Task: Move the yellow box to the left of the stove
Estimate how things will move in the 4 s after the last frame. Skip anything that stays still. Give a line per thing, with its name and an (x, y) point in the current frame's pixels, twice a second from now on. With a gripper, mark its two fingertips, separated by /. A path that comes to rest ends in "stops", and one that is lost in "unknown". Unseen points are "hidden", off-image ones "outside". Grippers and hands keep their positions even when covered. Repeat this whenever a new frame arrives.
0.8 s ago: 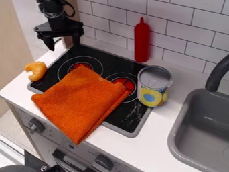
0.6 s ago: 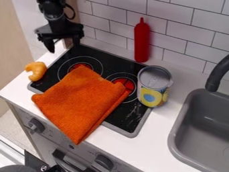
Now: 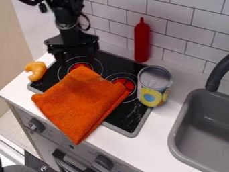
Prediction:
yellow labeled can: (154, 87) (154, 87) (154, 87) (154, 87) (145, 78) (129, 69) (112, 61) (99, 56) (97, 55)
black robot gripper: (63, 67)/(91, 62) (94, 77)/(126, 75) (126, 97)/(159, 95) (145, 106)/(177, 102) (142, 94)/(165, 88) (129, 82)/(148, 77) (112, 74)/(132, 70) (95, 70)/(117, 64) (102, 70)/(130, 64)

